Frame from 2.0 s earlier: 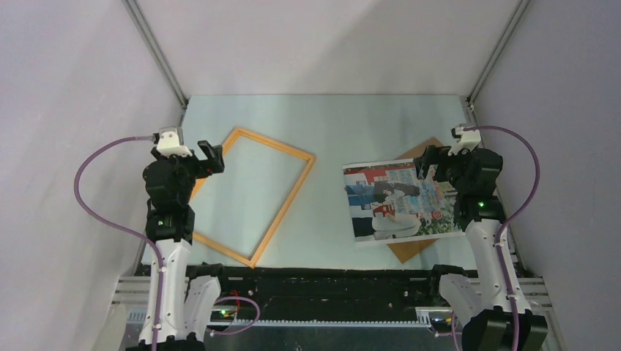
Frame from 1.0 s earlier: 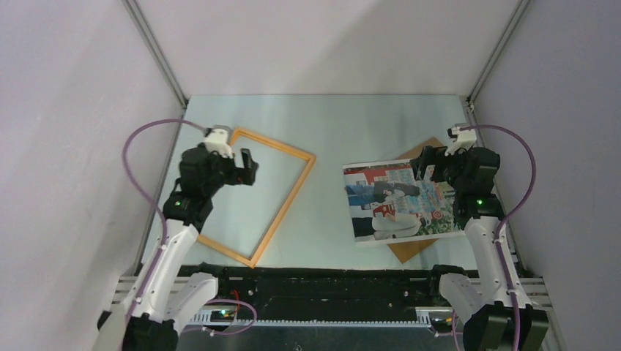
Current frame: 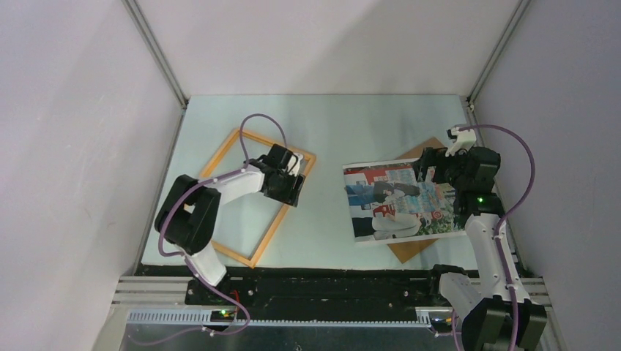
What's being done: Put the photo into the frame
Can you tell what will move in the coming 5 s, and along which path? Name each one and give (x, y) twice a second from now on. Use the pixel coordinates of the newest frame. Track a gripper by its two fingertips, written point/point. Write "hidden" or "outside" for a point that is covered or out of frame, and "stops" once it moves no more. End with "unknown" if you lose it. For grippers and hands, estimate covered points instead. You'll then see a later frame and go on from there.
wooden picture frame: (246, 193) (251, 190) (272, 186) (282, 184) stops
robot's left gripper: (281, 199)/(296, 205) (294, 196)/(298, 197) (319, 183)/(323, 182) (331, 180)/(335, 179) (317, 179)/(339, 177) (337, 150)/(359, 153) (366, 163)/(384, 168) (375, 149)/(394, 153) (377, 157)/(396, 158) (381, 158)/(400, 158) (379, 165)/(396, 164)
robot's right gripper: (413, 163)/(440, 159) (412, 163)/(439, 160) (412, 164)/(438, 161) (412, 166)/(438, 163) (430, 172)/(459, 173) (453, 189)/(480, 199) (448, 193)/(471, 205) (449, 192)/(471, 205) (451, 196)/(473, 210) (453, 191)/(474, 205) (450, 186)/(471, 199)

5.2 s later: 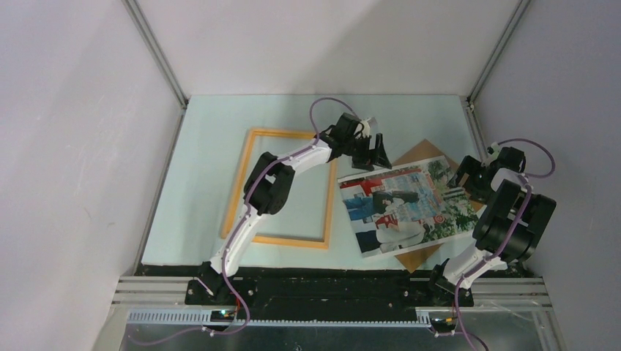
clear plastic sheet: (407, 204) (406, 204) (406, 205) (406, 205) (406, 205) (406, 205) (406, 205) (399, 200) (374, 185) (332, 171) (302, 172)
robot's left gripper: (375, 170)/(391, 167) (364, 172)/(381, 167) (366, 166)/(384, 161) (366, 167)/(380, 161) (371, 164)/(382, 158) (385, 165)/(393, 161) (379, 170)/(380, 170) (375, 165)/(375, 165) (347, 149)/(347, 149) (302, 139)/(302, 139) (260, 147)/(260, 147)
robot's right gripper: (448, 184)/(469, 197) (438, 179)/(458, 190) (436, 180)/(456, 190) (437, 180)/(457, 190) (437, 179)/(456, 189) (434, 179)/(451, 188) (433, 179)/(450, 189) (435, 168)/(454, 176) (431, 154)/(452, 158) (400, 152)/(420, 151) (356, 151)/(376, 147)

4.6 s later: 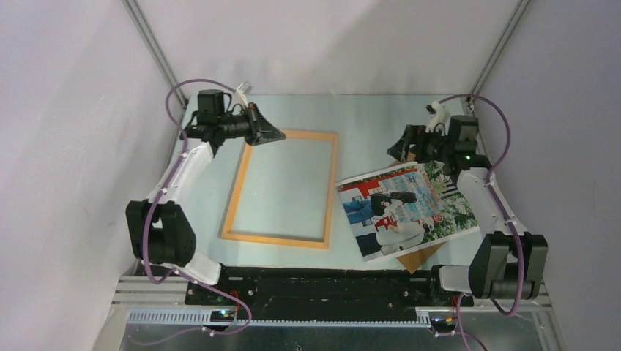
clear plastic sheet: (318, 168) (295, 174) (281, 177) (281, 175) (281, 172) (282, 171) (283, 169) (285, 169) stops
robot's left gripper: (286, 136)/(286, 136) (252, 151)/(252, 151) (245, 159)/(245, 159) (245, 154)/(245, 154) (244, 149)/(244, 149) (248, 149)/(248, 149) (250, 145)/(250, 145) (257, 141)/(257, 141) (268, 145)/(268, 145) (270, 149)/(270, 149) (270, 151)/(270, 151)
robot's right gripper: (388, 151)/(409, 149) (346, 156)/(365, 152) (327, 165)/(343, 162) (327, 167)/(337, 165) (329, 163)/(334, 162) (330, 157)/(334, 156) (334, 157)/(341, 154) (335, 154)/(349, 149) (353, 153)/(371, 150) (350, 158)/(367, 155) (344, 160)/(359, 158)

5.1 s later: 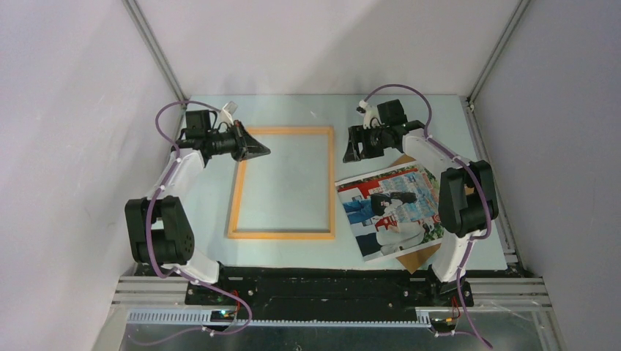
robot's left gripper: (270, 151)/(270, 151) (272, 154)/(272, 154) (272, 154)/(272, 154) (272, 153)/(272, 153) (272, 152)/(272, 152) (272, 152)/(272, 152) (272, 155)/(272, 155) (272, 156)/(272, 156) (272, 157)/(272, 157) (272, 158)/(272, 158) (271, 164)/(271, 164)
robot's right gripper: (344, 160)/(359, 157) (344, 160)/(359, 158) (344, 161)/(359, 158) (344, 162)/(359, 159) (344, 162)/(359, 159) (344, 163)/(358, 160) (341, 164)/(356, 160) (333, 162)/(347, 160) (328, 165)/(339, 164) (330, 168)/(337, 167) (334, 167)/(338, 167)

